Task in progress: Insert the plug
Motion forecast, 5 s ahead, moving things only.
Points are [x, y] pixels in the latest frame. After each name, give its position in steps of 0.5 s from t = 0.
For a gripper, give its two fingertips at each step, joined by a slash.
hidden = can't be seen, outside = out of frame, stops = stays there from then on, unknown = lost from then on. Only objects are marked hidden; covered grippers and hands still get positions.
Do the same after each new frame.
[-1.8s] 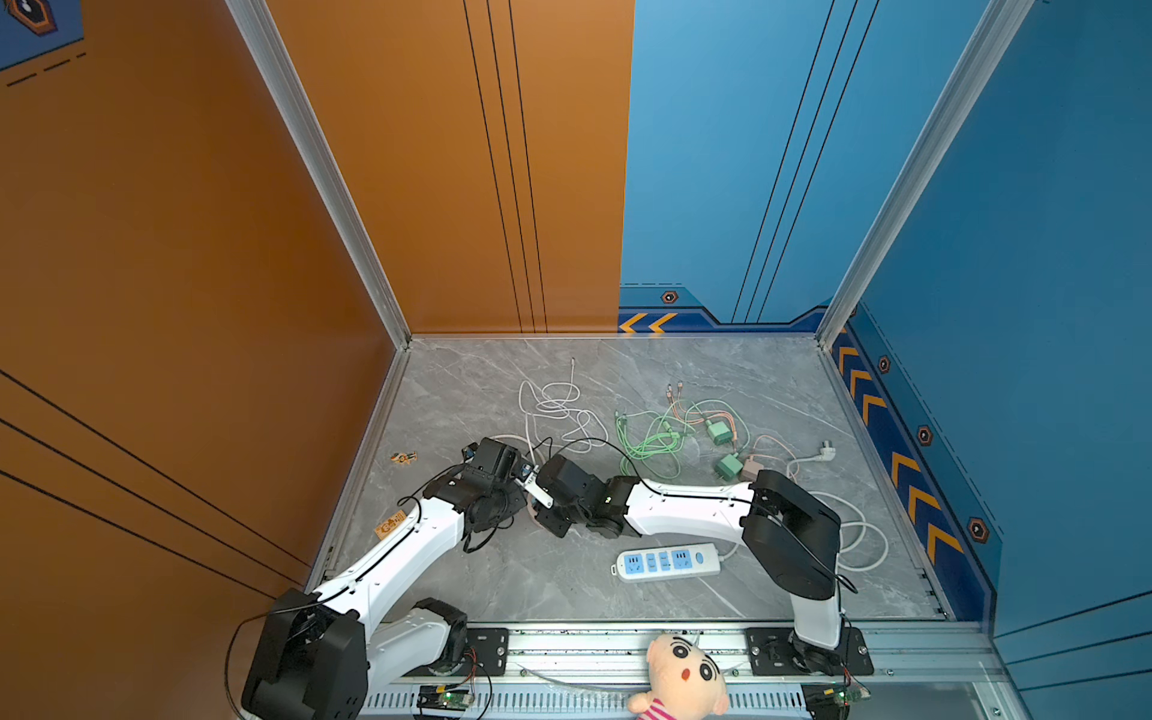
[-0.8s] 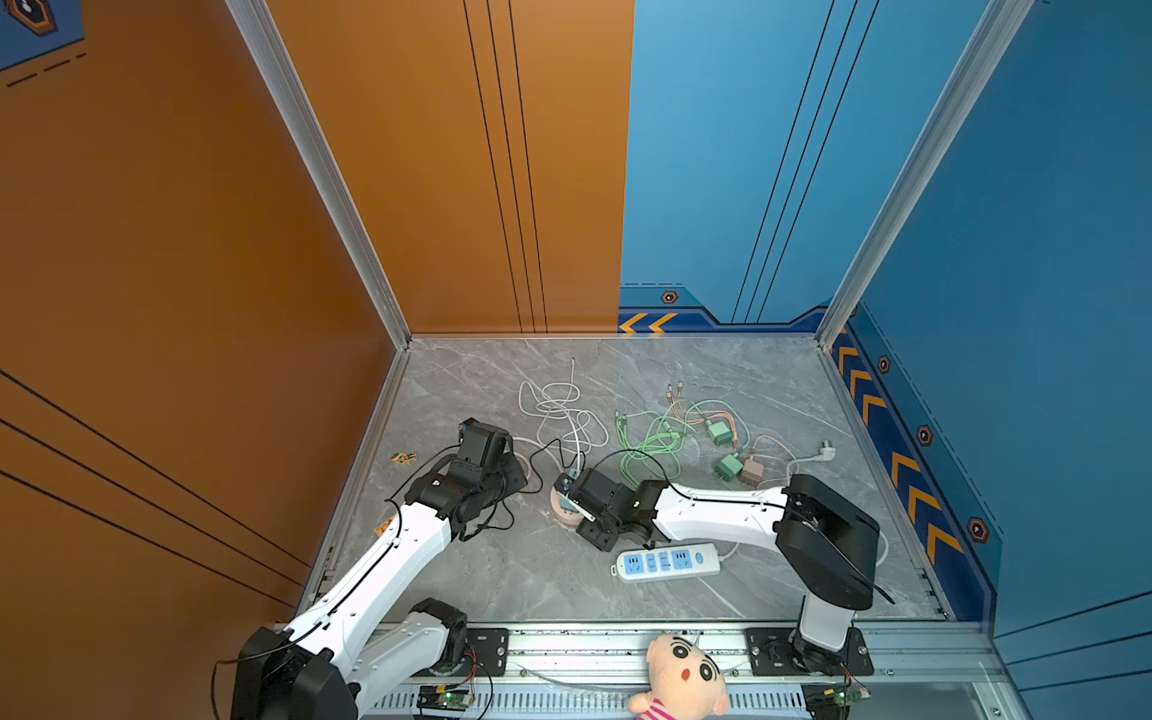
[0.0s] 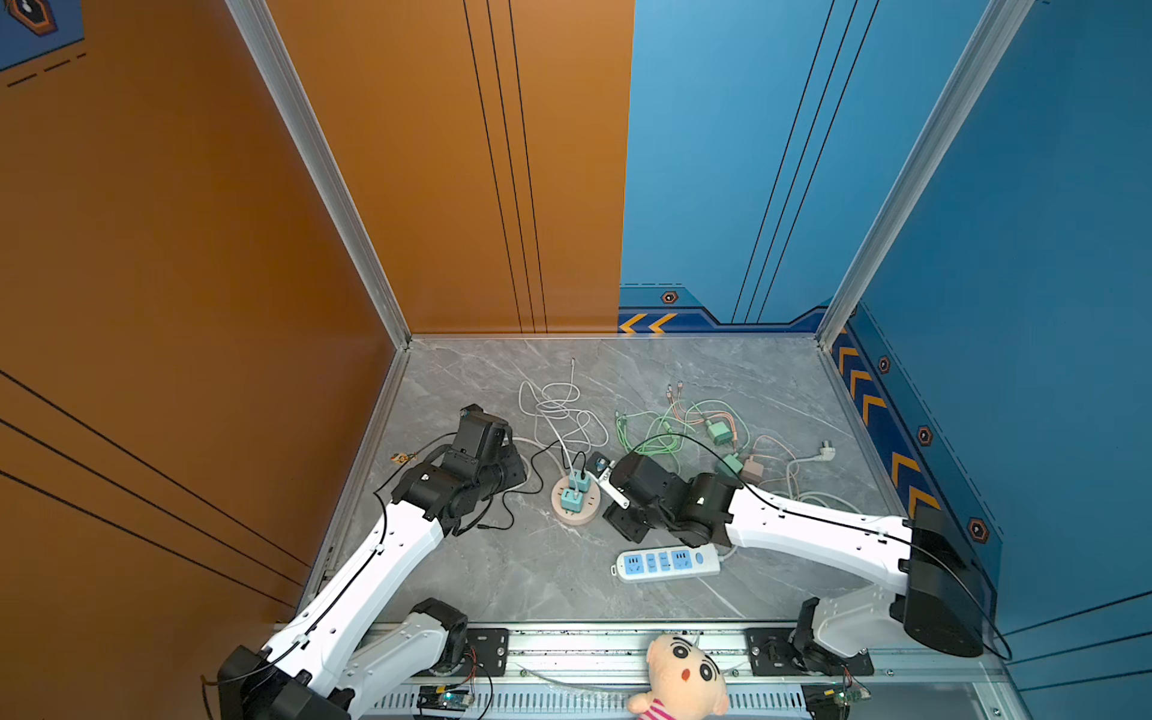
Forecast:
white power strip: [668, 562] [668, 562] [668, 562] [668, 562] [668, 562] [668, 562] [668, 562] [666, 557] [658, 538] [649, 521] [648, 517]
robot's left gripper: [506, 468]/[518, 463] [569, 461]/[587, 462] [608, 474]/[618, 475] [606, 492]/[611, 493] [586, 491]/[592, 492] [608, 491]/[635, 513] [628, 537]/[653, 578] [643, 549]/[662, 587] [639, 533]/[651, 556] [624, 511]/[634, 539] [628, 506]/[634, 539]
robot's right gripper: [607, 513]/[625, 488] [679, 453]/[705, 444] [664, 462]/[685, 459] [680, 447]/[701, 446] [705, 438]/[728, 441] [719, 431]/[745, 436] [728, 433]/[754, 438] [728, 437]/[755, 444] stops

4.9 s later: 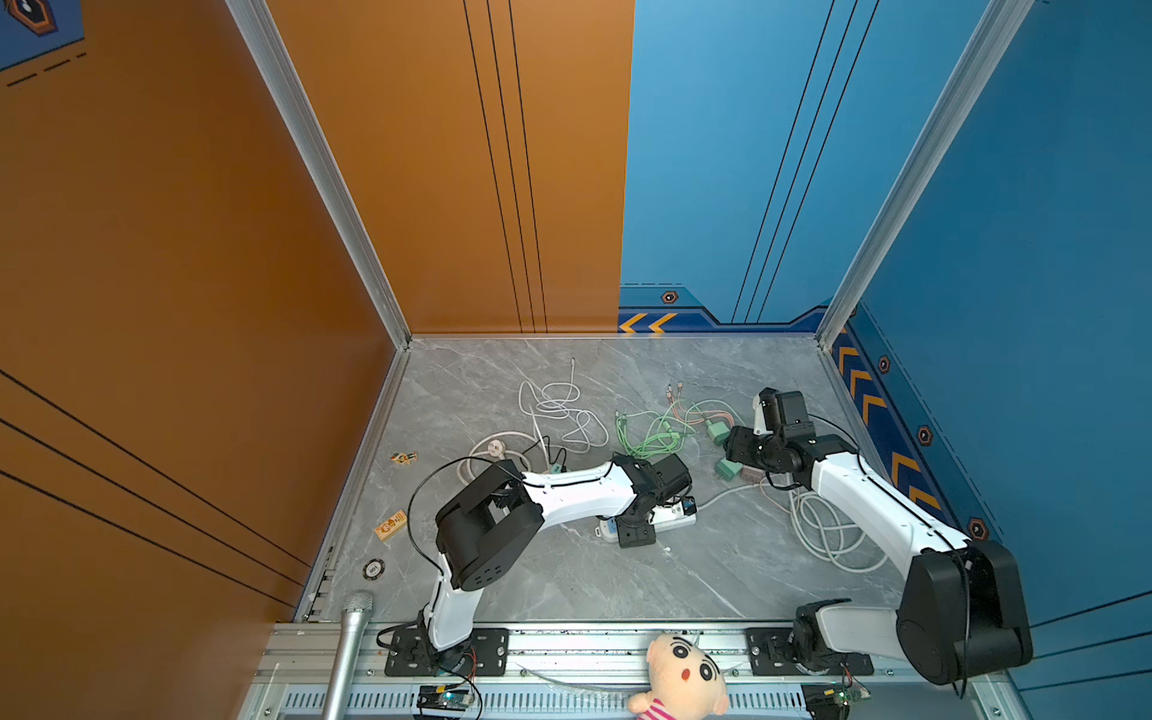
robot's left gripper: [630, 510]/[635, 541] [620, 497]/[628, 532] [613, 458]/[634, 493] [608, 459]/[633, 488] [602, 450]/[629, 475] [598, 451]/[625, 475] [596, 450]/[623, 472] [593, 450]/[621, 472] [589, 455]/[616, 476] stops
robot's right gripper: [725, 444]/[751, 451] [722, 444]/[747, 451] [716, 435]/[739, 442] [713, 419]/[734, 422] [707, 424]/[730, 424] [706, 428]/[729, 427] [710, 428]/[727, 427] [706, 432]/[728, 431] [710, 429]/[731, 429] [707, 438]/[727, 438] [707, 437]/[725, 438]

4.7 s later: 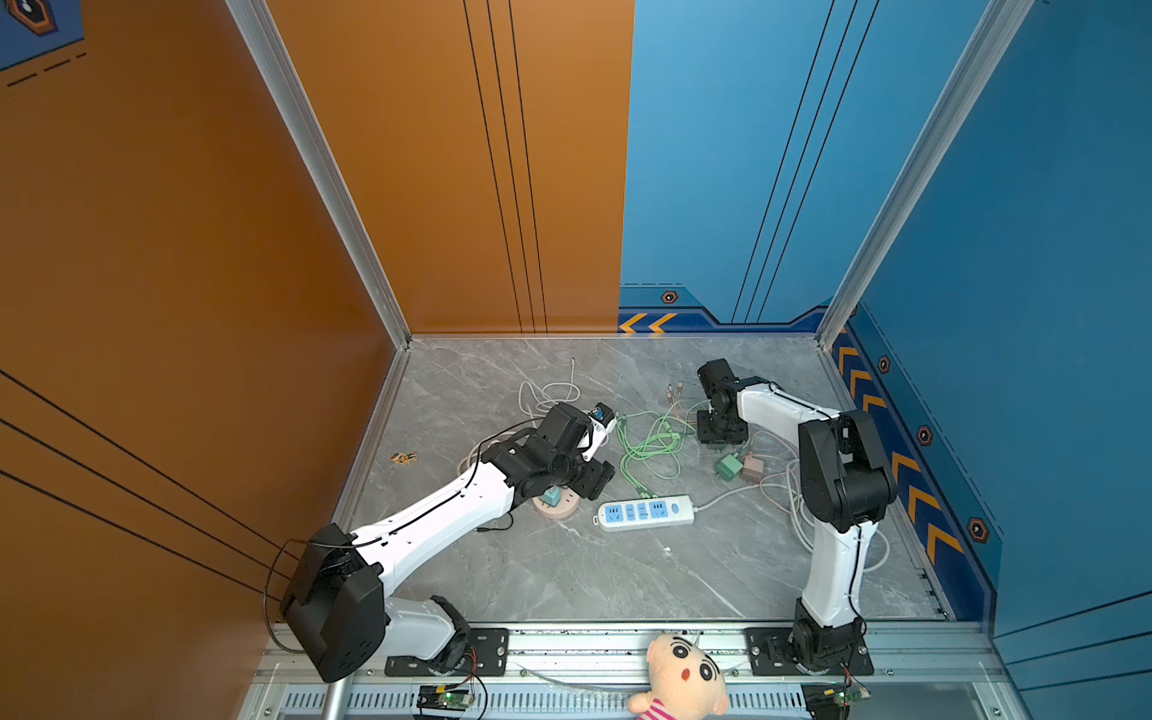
green charger plug: [715, 436] [704, 423] [689, 414] [656, 420] [635, 436] [634, 430] [628, 434] stops
robot's left gripper: [584, 454]/[612, 474] [585, 455]/[612, 473] [578, 440]/[602, 448] [599, 433]/[620, 438] [612, 422]/[627, 424] [603, 418]/[622, 421] [597, 400]/[617, 405] [601, 419]/[622, 424] [612, 430]/[630, 438] [619, 439]/[630, 444] [620, 441]/[628, 445]
robot's right gripper: [707, 438]/[725, 438] [706, 429]/[724, 430] [679, 418]/[696, 415] [648, 424]/[664, 415] [629, 446]/[643, 431] [627, 436]/[642, 421] [622, 442]/[637, 426] [619, 446]/[632, 429] stops

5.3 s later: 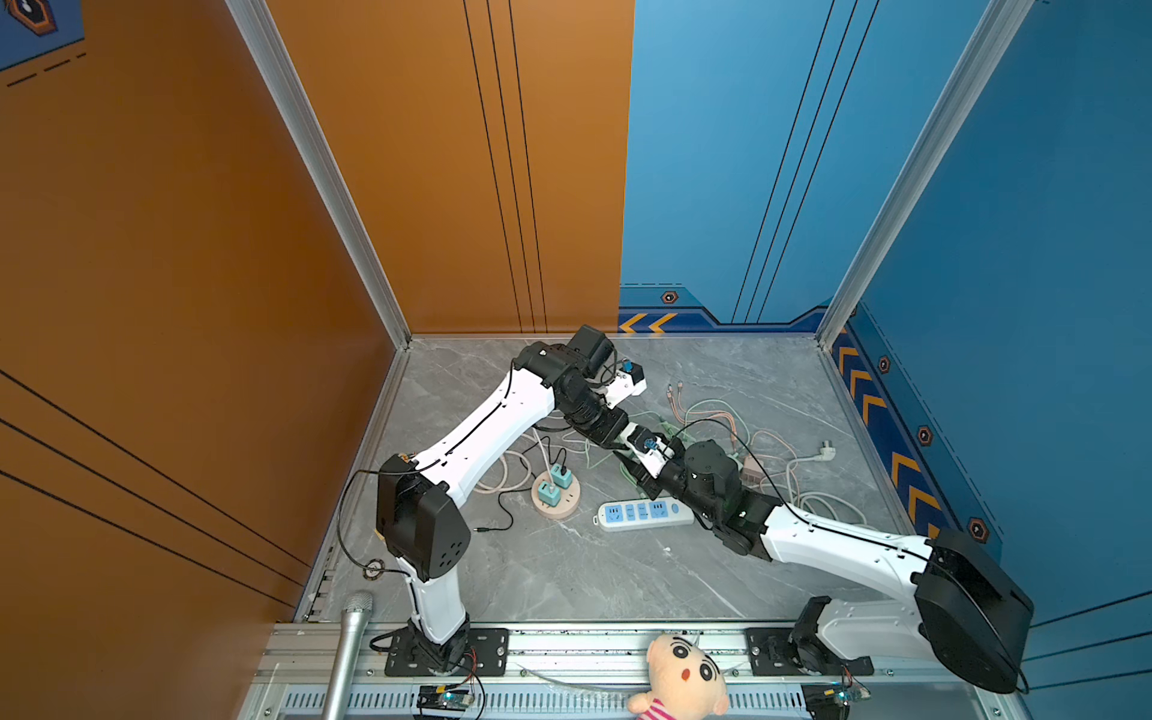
green charger plug: [621, 439] [613, 438] [607, 456] [617, 472] [622, 492] [618, 499] stops
robot's left gripper: [620, 442]/[629, 448] [605, 436]/[614, 443] [606, 449]/[613, 458] [621, 465]/[627, 475] [623, 486]/[627, 497] [620, 492]/[624, 503] stops
robot's right gripper: [616, 451]/[630, 433] [622, 452]/[650, 424] [680, 420]/[713, 408] [687, 420]/[719, 413] [683, 424]/[713, 417] stops

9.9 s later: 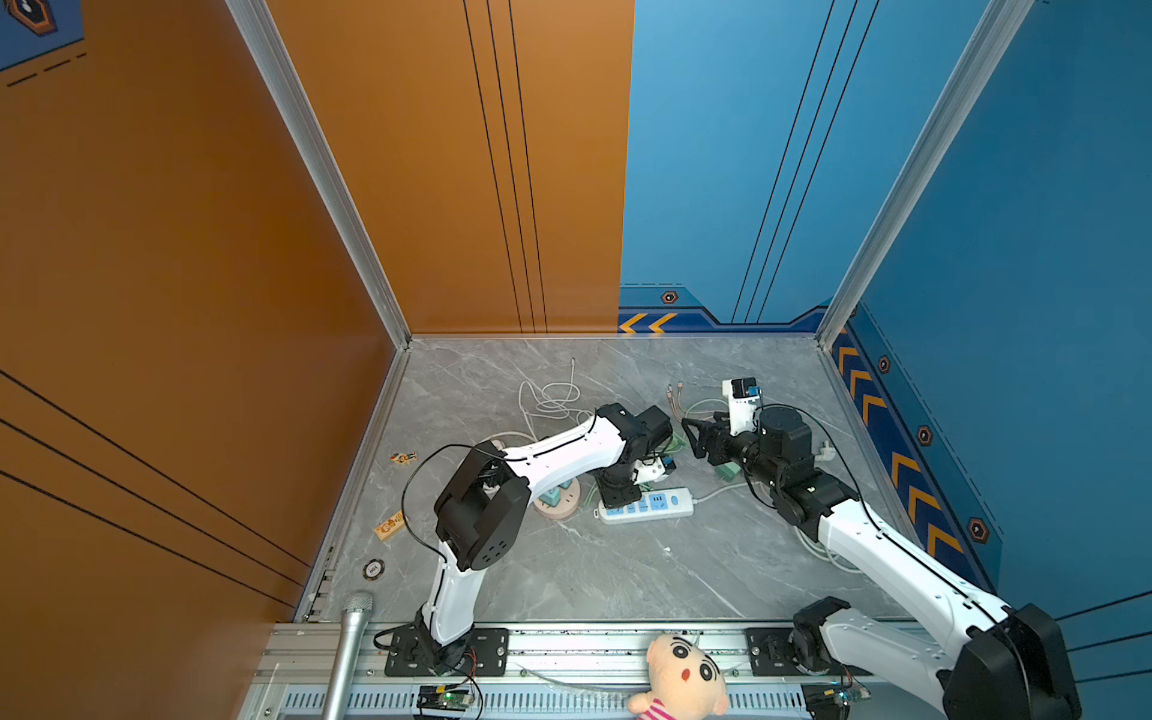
robot's left gripper: [609, 489]/[615, 505] [610, 484]/[619, 508] [619, 472]/[629, 496] [636, 459]/[650, 484] [681, 449]/[699, 472] [700, 449]/[721, 473] [710, 459]/[732, 483] [715, 458]/[738, 480] [713, 462]/[737, 484] [713, 453]/[738, 473] [709, 456]/[733, 473]
robot's right gripper: [684, 421]/[714, 415] [685, 422]/[715, 416] [689, 420]/[721, 414] [727, 405]/[763, 406] [771, 400]/[804, 415] [768, 408]/[798, 427] [768, 408]/[797, 426] [768, 408]/[797, 426] [768, 408]/[796, 426] stops

